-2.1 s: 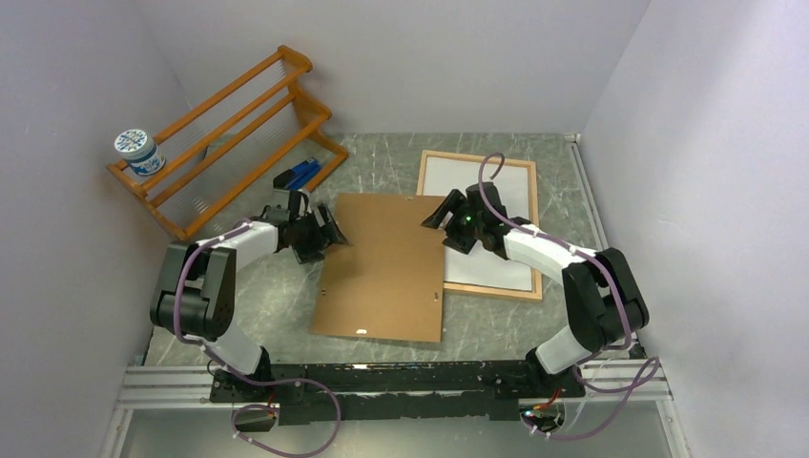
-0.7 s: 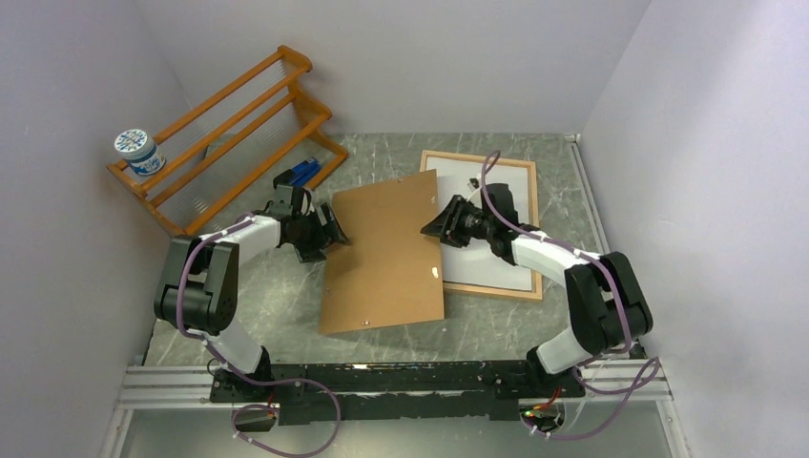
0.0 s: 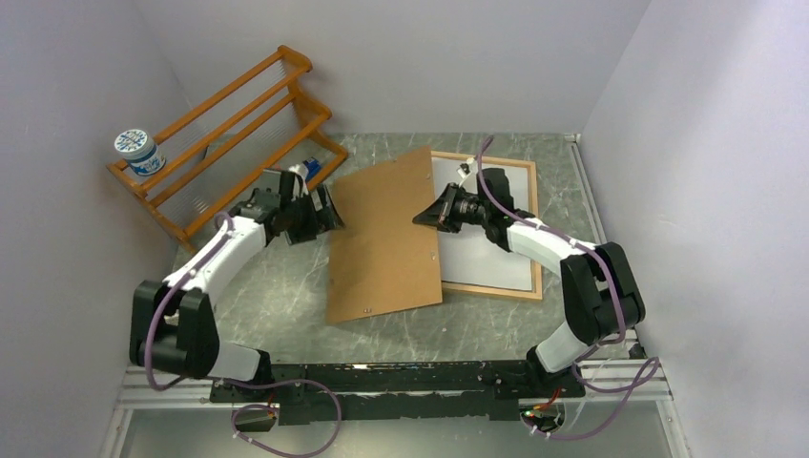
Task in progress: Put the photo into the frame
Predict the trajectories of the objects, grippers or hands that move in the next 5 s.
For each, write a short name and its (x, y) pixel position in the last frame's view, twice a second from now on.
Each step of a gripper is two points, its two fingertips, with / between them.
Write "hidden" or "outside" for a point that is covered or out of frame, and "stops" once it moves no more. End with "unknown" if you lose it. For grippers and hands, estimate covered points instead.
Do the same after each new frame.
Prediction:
brown backing board: (383, 237) (409, 197) (454, 187) (490, 192) (486, 199) (480, 202) (476, 204) (469, 204) (454, 207) (426, 219) (415, 228)
wooden picture frame: (477, 223) (477, 223) (477, 223) (477, 223) (477, 223) (477, 223) (474, 221) (470, 220) (456, 222) (427, 231) (416, 237)
white photo sheet: (477, 221) (477, 221) (477, 221) (477, 221) (477, 221) (477, 221) (474, 220) (470, 218) (456, 221) (427, 230) (416, 235)
robot's left gripper: (316, 237)/(343, 226) (313, 213)/(341, 203) (333, 212)/(357, 201) (358, 215)/(379, 205) (375, 215)/(393, 205) (388, 218)/(402, 209) (399, 214)/(411, 205) (407, 217)/(413, 213) (398, 220)/(403, 216) (356, 238)/(362, 235) (350, 247)/(359, 243)
robot's right gripper: (415, 219)/(415, 219) (448, 172)/(448, 172) (487, 179)/(488, 179) (526, 181)/(526, 181) (519, 183)/(519, 184) (514, 186)/(514, 186) (512, 186)/(512, 187) (505, 190)/(505, 190) (490, 189)/(491, 190) (442, 214)/(443, 216) (434, 215)/(446, 228)

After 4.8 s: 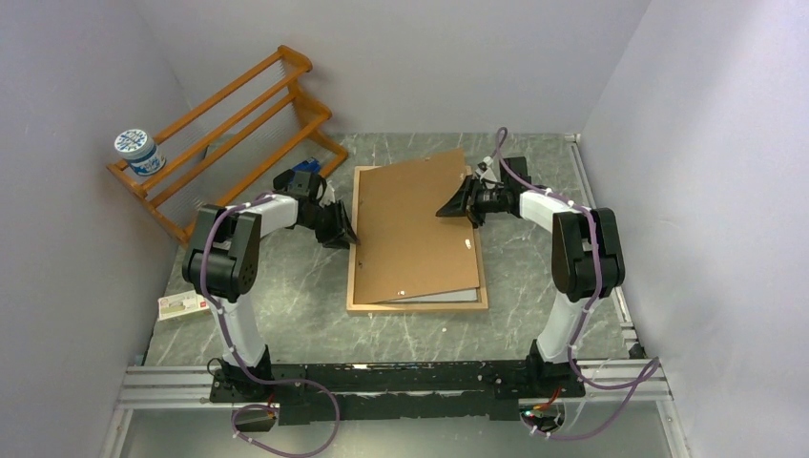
robot's left gripper: (350, 247)/(359, 243) (349, 247)/(359, 242) (348, 248)/(360, 242) (344, 248)/(363, 238) (338, 250)/(360, 239) (333, 254)/(356, 242) (334, 252)/(356, 241) (339, 251)/(360, 239) (342, 251)/(361, 239) (337, 249)/(357, 238) (335, 260)/(353, 251)
robot's right gripper: (436, 214)/(443, 222) (433, 218)/(453, 233) (430, 220)/(454, 234) (446, 221)/(477, 229) (466, 223)/(499, 227) (485, 210)/(519, 219) (482, 222)/(501, 230) (470, 238)/(480, 243) (463, 248)/(472, 253) (459, 234)/(473, 239) (450, 236)/(483, 238)

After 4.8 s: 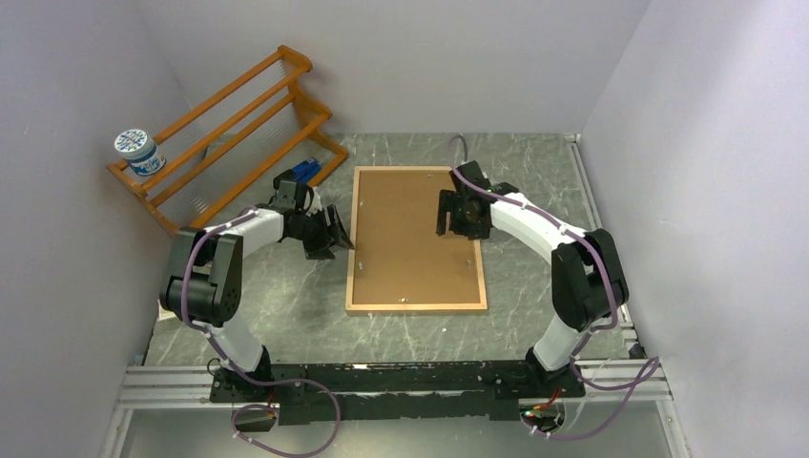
robot's left gripper: (335, 256)/(353, 247) (336, 259)/(354, 250) (338, 260)/(356, 251) (341, 260)/(360, 252) (345, 261)/(363, 252) (348, 261)/(366, 253) (349, 261)/(367, 253) (349, 261)/(368, 252) (349, 261)/(367, 253) (344, 259)/(365, 251) (346, 233)/(368, 226)
robot's right gripper: (441, 233)/(470, 236) (464, 256)/(496, 256) (470, 265)/(495, 267) (468, 264)/(497, 268) (469, 262)/(494, 267) (473, 261)/(485, 263) (475, 261)/(482, 262) (475, 264)/(493, 270) (481, 267)/(483, 268) (479, 240)/(496, 249) (478, 209)/(497, 218)

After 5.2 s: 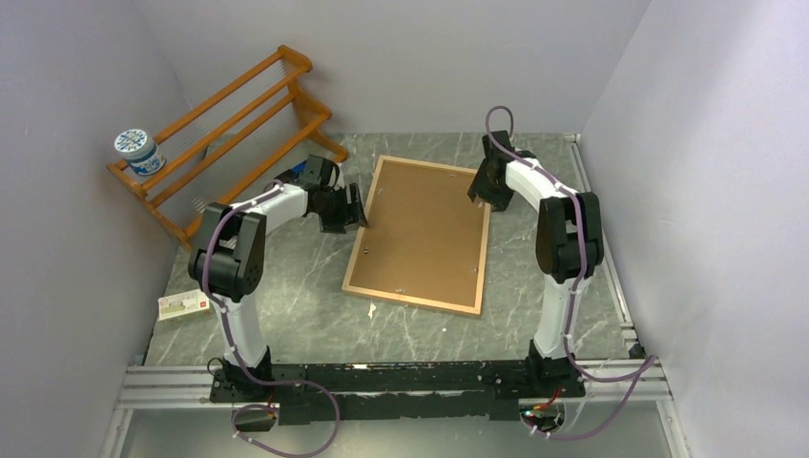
robot's left gripper: (346, 231)/(367, 225) (342, 231)/(364, 224) (344, 230)/(365, 223) (346, 229)/(366, 222) (346, 229)/(366, 223) (358, 234)/(362, 232) (362, 243)/(365, 241) (365, 249)/(367, 248) (366, 249)/(367, 248) (363, 256)/(369, 252) (365, 257)/(369, 255)
robot's right gripper: (476, 201)/(493, 209) (478, 203)/(493, 210) (485, 206)/(491, 209) (486, 203)/(494, 207) (483, 195)/(499, 203) (438, 202)/(445, 206) (390, 250)/(392, 251) (378, 265)/(378, 266) (370, 267)/(370, 267) (371, 264)/(374, 264) (375, 265)/(377, 266)

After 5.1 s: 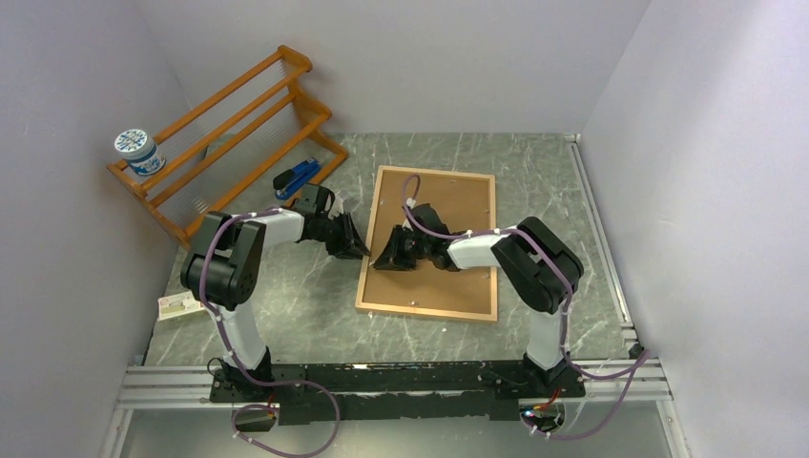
robot's left gripper: (365, 257)/(369, 255) (364, 257)/(368, 255) (362, 257)/(370, 253) (363, 238)/(374, 234) (368, 235)/(372, 233) (369, 235)/(372, 233) (369, 235)/(373, 234) (370, 234)/(373, 233) (370, 227)/(378, 224) stops
robot's right gripper: (374, 265)/(375, 266) (368, 263)/(369, 263) (384, 235)/(386, 236) (392, 211)/(398, 213) (386, 205)/(391, 207) (377, 199)/(382, 202) (376, 198)/(380, 201) (379, 196)/(384, 199) (444, 161)/(450, 168) (449, 185)/(455, 192) (450, 177)/(457, 184)

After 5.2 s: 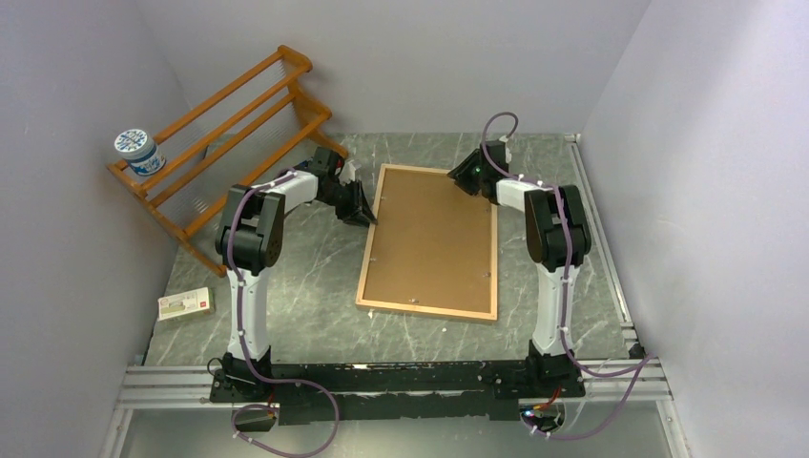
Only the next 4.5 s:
robot's left gripper: (372, 226)/(376, 224) (372, 225)/(376, 224) (372, 225)/(376, 223) (362, 223)/(378, 217) (361, 233)/(377, 226) (365, 236)/(379, 229) (367, 239)/(380, 232) (368, 240)/(382, 233) (358, 249)/(375, 242) (353, 257)/(369, 249)
robot's right gripper: (450, 175)/(457, 182) (449, 170)/(454, 176) (450, 166)/(456, 173) (502, 137)/(513, 152) (494, 199)/(513, 216) (484, 207)/(501, 218) (489, 207)/(498, 214) (488, 203)/(502, 213) (458, 216)/(476, 222) (397, 288)/(420, 271)

